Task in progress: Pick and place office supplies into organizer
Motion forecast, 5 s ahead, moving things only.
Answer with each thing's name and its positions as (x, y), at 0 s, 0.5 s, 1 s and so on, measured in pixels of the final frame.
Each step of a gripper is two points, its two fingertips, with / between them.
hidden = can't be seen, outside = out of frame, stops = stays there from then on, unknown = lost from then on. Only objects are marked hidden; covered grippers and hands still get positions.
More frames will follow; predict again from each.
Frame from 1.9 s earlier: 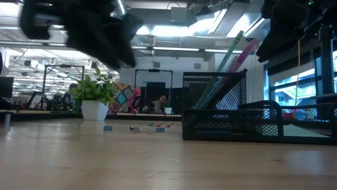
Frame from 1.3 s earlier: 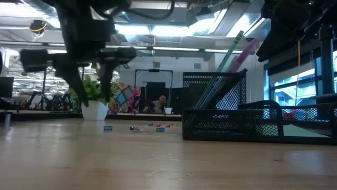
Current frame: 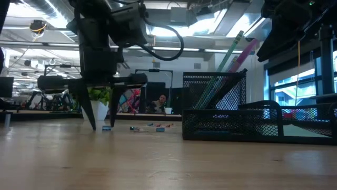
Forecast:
blue binder clip: (106, 128) (104, 128) (102, 128) (101, 128) (112, 118) (141, 92) (171, 66) (190, 66) (201, 82) (212, 100) (229, 130)
robot's left gripper: (109, 131)/(95, 133) (106, 134)/(92, 136) (100, 135)/(90, 136) (100, 135)/(93, 136) (107, 129)/(100, 129) (126, 109)/(119, 109) (168, 75)/(163, 75) (201, 59)/(199, 59) (209, 89)/(208, 92) (206, 91)/(205, 95) (188, 80)/(185, 83)

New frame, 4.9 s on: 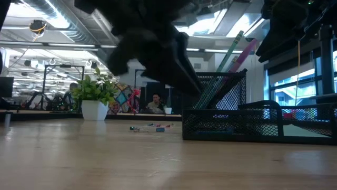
green binder clip: (133, 128) (133, 128) (133, 128) (133, 128) (133, 128) (133, 128) (134, 122) (148, 94) (191, 69) (202, 83) (203, 100)
robot's left gripper: (198, 87)/(195, 91) (134, 76)/(129, 76) (135, 105)/(128, 107) (137, 121)/(130, 123) (132, 133)/(125, 134) (132, 133)/(127, 135) (131, 129)/(128, 129) (142, 90)/(140, 89) (190, 68)/(190, 67) (201, 79)/(201, 79) (200, 101)/(200, 101)

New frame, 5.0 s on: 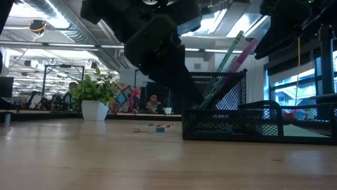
green binder clip: (203, 100) (203, 129) stops
pink binder clip: (139, 130) (139, 130) (139, 130) (139, 130) (139, 130) (139, 130) (139, 130) (139, 130) (148, 99) (181, 67) (202, 58)
robot's left gripper: (200, 101)/(200, 101) (197, 102)/(198, 103) (144, 86)/(139, 85) (142, 103)/(137, 104) (140, 125)/(136, 127) (134, 133)/(130, 136) (133, 134)/(130, 136) (133, 135)/(131, 136) (129, 107)/(126, 105) (184, 68)/(183, 67) (199, 57)/(198, 56)

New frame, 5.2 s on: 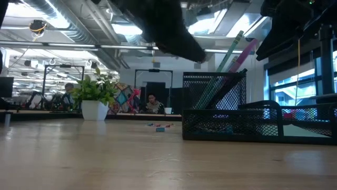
pink binder clip: (203, 60) (204, 98) (201, 107) (192, 130) stops
robot's left gripper: (202, 61)/(202, 60) (201, 97)/(201, 97) (200, 103)/(200, 104) (199, 94)/(199, 94) (147, 88)/(142, 88) (143, 95)/(134, 97) (166, 91)/(158, 95) (158, 100)/(147, 103) (162, 113)/(145, 119) (163, 124)/(148, 129) (161, 125)/(147, 129)

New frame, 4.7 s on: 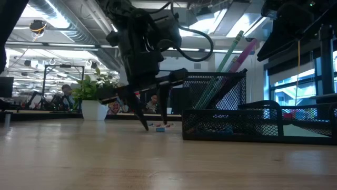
blue binder clip: (160, 130) (160, 130) (160, 130) (158, 130) (152, 130) (147, 130) (142, 130) stops
robot's left gripper: (164, 124)/(149, 129) (159, 125)/(145, 128) (157, 131)/(143, 134) (150, 134)/(136, 136) (136, 137)/(122, 138) (137, 134)/(123, 135) (139, 122)/(123, 123) (147, 117)/(134, 118) (148, 120)/(135, 121) (148, 127)/(135, 128) (143, 131)/(132, 132)

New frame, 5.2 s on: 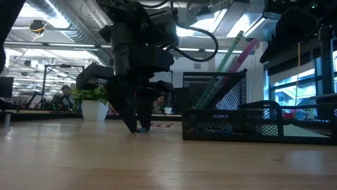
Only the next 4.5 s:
blue binder clip: (142, 130) (140, 130) (155, 107) (170, 83) (187, 69) (201, 91) (196, 111) (190, 128) stops
robot's left gripper: (142, 131)/(132, 132) (141, 131)/(137, 131) (144, 125)/(141, 126) (169, 77)/(166, 77) (189, 65)/(186, 66) (200, 96)/(197, 98) (201, 97)/(196, 101) (194, 92)/(187, 96) (143, 94)/(136, 95) (149, 97)/(150, 97)

